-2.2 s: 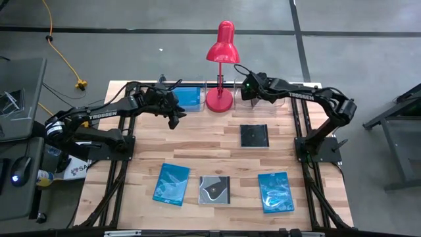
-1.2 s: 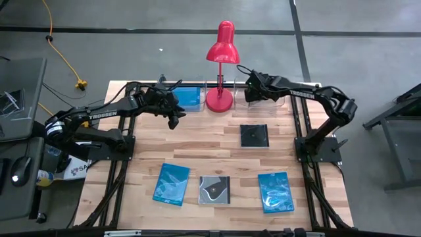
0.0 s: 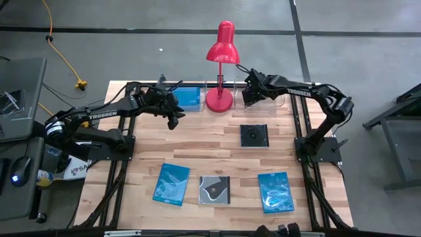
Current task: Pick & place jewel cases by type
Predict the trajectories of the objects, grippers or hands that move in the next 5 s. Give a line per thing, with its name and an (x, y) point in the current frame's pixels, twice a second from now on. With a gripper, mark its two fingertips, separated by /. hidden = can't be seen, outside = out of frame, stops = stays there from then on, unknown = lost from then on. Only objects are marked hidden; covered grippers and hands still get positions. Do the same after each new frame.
robot's left gripper: (184, 111)/(186, 115) (184, 111)/(186, 115) (184, 111)/(186, 115) (184, 111)/(186, 115) (184, 111)/(186, 115) (189, 118)/(190, 122) (207, 128)/(207, 131) (218, 133)/(219, 134) (231, 132)/(232, 133) (237, 128)/(240, 129) (239, 133)/(242, 133)
robot's right gripper: (255, 95)/(262, 94) (251, 97)/(263, 95) (250, 96)/(261, 94) (256, 81)/(267, 81) (259, 85)/(269, 84) (265, 108)/(276, 107) (279, 118)/(292, 117) (275, 124)/(289, 121) (270, 131)/(284, 131) (272, 137)/(284, 139) (267, 139)/(278, 142)

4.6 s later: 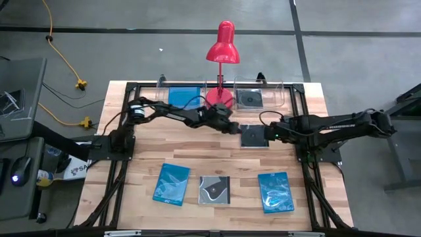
robot's left gripper: (240, 132)/(243, 132) (237, 133)/(240, 134) (236, 132)/(239, 132) (236, 132)/(239, 132) (236, 133)/(239, 133) (236, 135)/(240, 135) (236, 135)/(240, 136) (236, 137)/(239, 137) stops
robot's right gripper: (271, 137)/(283, 139) (266, 139)/(278, 141) (265, 137)/(276, 139) (263, 137)/(274, 139) (263, 139)/(274, 141) (261, 138)/(271, 141) (259, 139)/(268, 141) (256, 137)/(265, 140) (256, 138)/(265, 140) (254, 136)/(264, 138) (254, 136)/(262, 138)

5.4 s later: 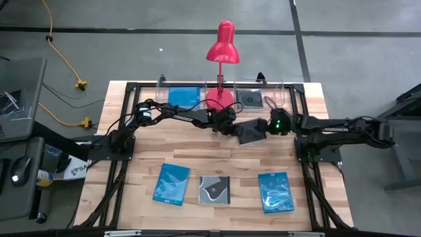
robot's right gripper: (253, 128)/(261, 130) (254, 134)/(262, 136) (253, 140)/(261, 141) (253, 137)/(261, 138) (258, 141)/(268, 144) (255, 143)/(264, 146) (253, 138)/(262, 140) (254, 137)/(262, 139) (255, 134)/(262, 136) (255, 131)/(261, 133) (254, 130)/(260, 132)

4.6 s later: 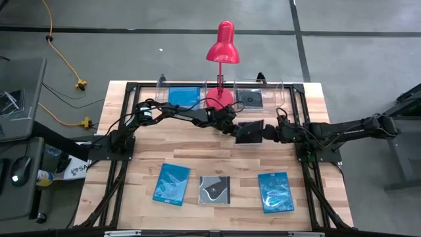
robot's right gripper: (255, 132)/(262, 134) (254, 129)/(260, 131) (254, 130)/(260, 132) (257, 134)/(263, 136) (260, 138)/(265, 139) (258, 139)/(265, 140) (260, 146)/(267, 148) (254, 147)/(261, 149) (252, 143)/(258, 144) (251, 137)/(257, 139) (251, 133)/(256, 134)

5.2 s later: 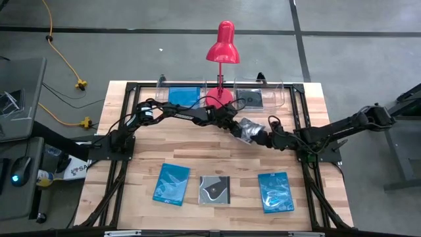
black CD jewel case: (248, 131) (243, 137) (256, 148) (271, 155) stops
robot's left gripper: (237, 133)/(240, 135) (240, 138)/(242, 141) (244, 146)/(245, 149) (244, 145)/(245, 148) (245, 145)/(246, 148) (248, 144)/(249, 147) (248, 146)/(249, 148) (249, 146)/(250, 147) (249, 148)/(249, 150) (249, 147)/(250, 149) (248, 151)/(248, 152)
robot's right gripper: (250, 135)/(255, 136) (247, 142)/(252, 143) (246, 142)/(249, 142) (249, 147)/(254, 147) (255, 143)/(260, 144) (279, 139)/(288, 138) (285, 159)/(296, 158) (284, 164)/(294, 163) (282, 166)/(292, 166) (284, 161)/(294, 161) (275, 171)/(284, 170)

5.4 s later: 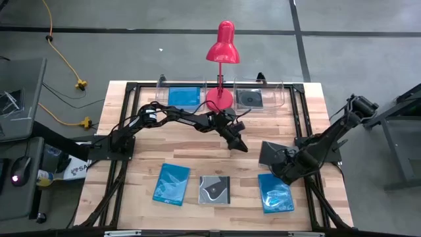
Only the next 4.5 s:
black CD jewel case: (274, 155) (274, 155) (264, 152) (254, 145) (248, 139) (247, 140) (246, 141) stops
robot's left gripper: (247, 151)/(248, 153) (248, 150)/(248, 152) (247, 150)/(247, 152) (242, 147)/(242, 150) (242, 146)/(242, 149) (242, 150)/(243, 153) (243, 151)/(243, 152) (245, 147)/(245, 147) (227, 124)/(227, 124) (226, 132)/(226, 132)
robot's right gripper: (285, 171)/(294, 171) (280, 168)/(289, 168) (270, 164)/(279, 164) (254, 153)/(262, 154) (250, 149)/(257, 150) (247, 147)/(253, 148) (247, 149)/(254, 149) (249, 150)/(257, 151) stops

